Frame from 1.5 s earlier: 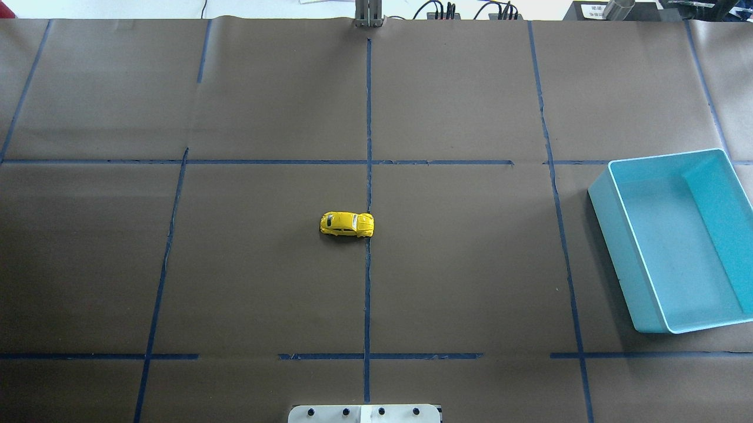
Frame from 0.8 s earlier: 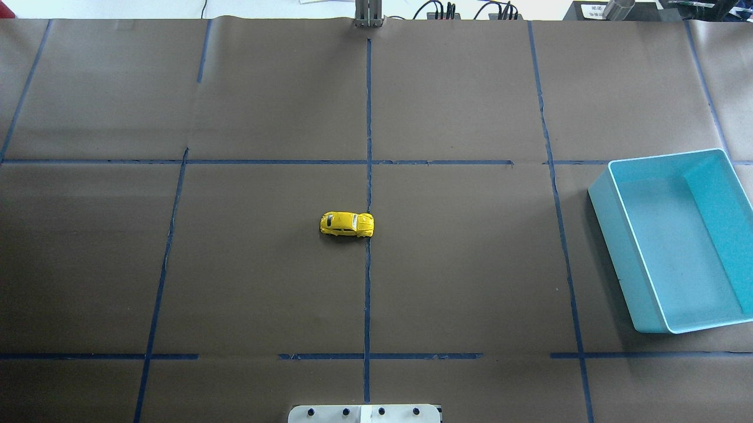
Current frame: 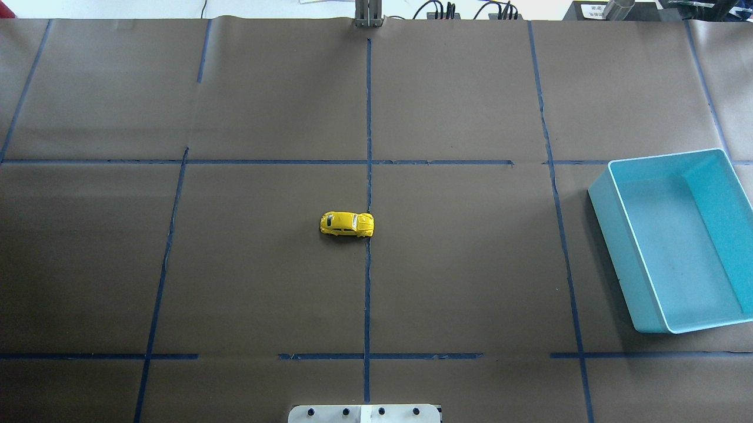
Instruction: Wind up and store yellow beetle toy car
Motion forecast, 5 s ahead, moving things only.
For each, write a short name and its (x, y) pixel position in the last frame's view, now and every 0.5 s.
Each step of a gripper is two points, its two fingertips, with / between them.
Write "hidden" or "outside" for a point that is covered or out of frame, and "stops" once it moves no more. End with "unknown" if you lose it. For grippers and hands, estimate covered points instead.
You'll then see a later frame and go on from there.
robot's left gripper: outside (25, 170)/(54, 190) (172, 186)/(188, 218) (304, 200)/(319, 238) (372, 202)/(392, 242) (378, 205)/(382, 251) (371, 210)/(369, 253) (366, 210)/(364, 251) (364, 211)/(361, 248) (370, 220)/(369, 242) (394, 221)/(393, 244)

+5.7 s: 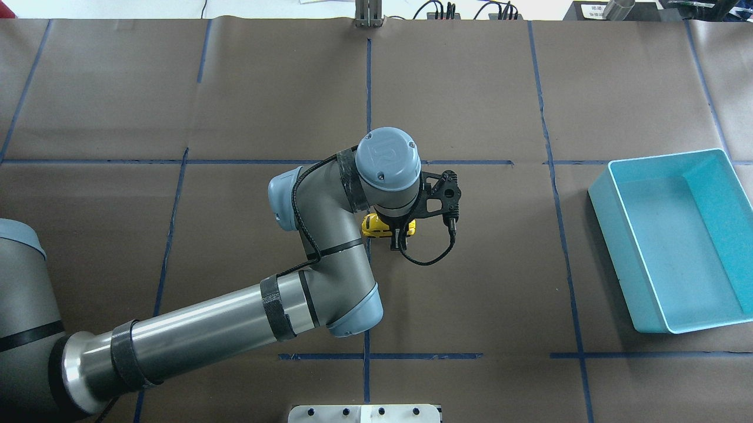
yellow beetle toy car: (388, 226) (381, 227) (377, 227) (371, 229) (360, 231) (348, 232) (335, 231) (323, 230) (350, 230) (398, 230) (507, 233)
robot's left gripper: (404, 219)/(404, 242) (396, 220)/(396, 242) (393, 221)/(393, 244) (388, 221)/(388, 243) (378, 223)/(377, 246) (366, 226)/(366, 249) (353, 227)/(352, 249) (339, 223)/(339, 245) (335, 222)/(334, 247) (334, 213)/(332, 254) (333, 214)/(332, 254)

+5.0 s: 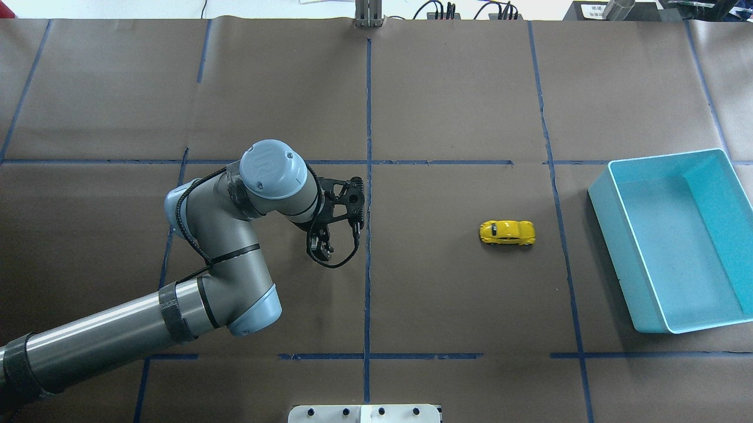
yellow beetle toy car: (507, 233) (552, 234) (574, 235) stops
robot's left gripper: (333, 214)/(332, 254) (332, 214)/(330, 254) (308, 200)/(309, 241) (258, 152)/(266, 191) (239, 146)/(248, 183) (178, 133)/(192, 167) (57, 147)/(79, 172) outside outside outside outside
robot's right gripper: outside outside outside outside outside (715, 175)/(752, 154) (636, 208)/(660, 175) (607, 229)/(611, 187) (575, 245)/(574, 205) (566, 255)/(563, 216) (568, 258)/(563, 219)

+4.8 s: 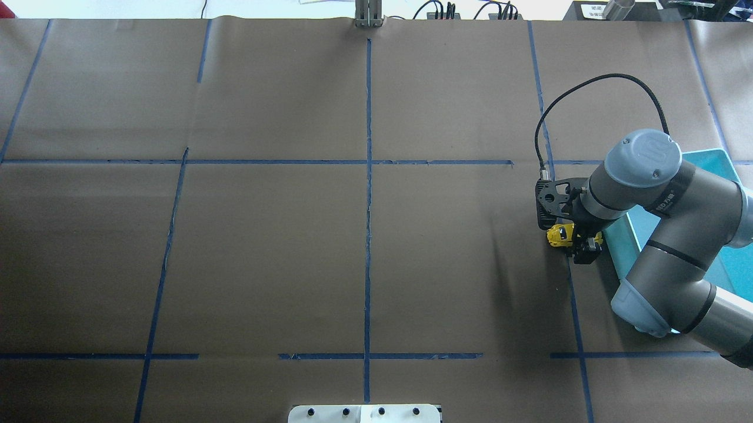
yellow beetle toy car: (574, 235) (575, 236) (577, 228) (594, 225) (642, 231) (691, 237) (687, 244) (668, 250) stops
robot's right gripper: (567, 258)/(562, 218) (570, 259)/(565, 223) (570, 249)/(568, 229) (582, 229)/(580, 207) (671, 226)/(664, 203) (704, 249)/(698, 227) (682, 260)/(676, 240) (661, 265)/(655, 245) (657, 264)/(651, 244) (657, 267)/(646, 231) (704, 243)/(698, 199)

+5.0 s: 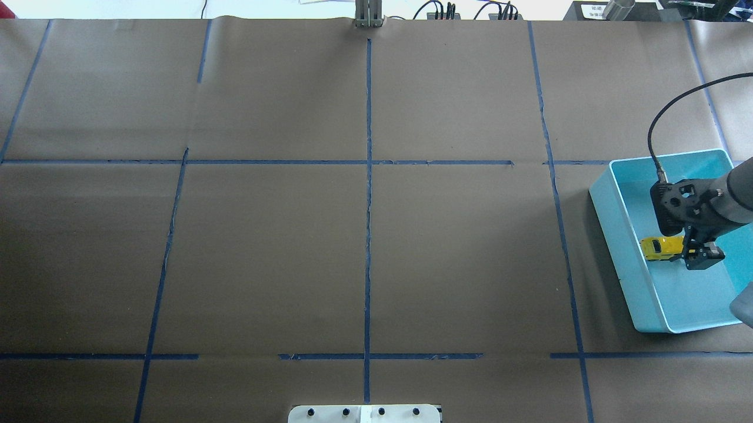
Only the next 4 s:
robot's right gripper: (704, 243)/(698, 199) outside outside outside outside outside outside stops

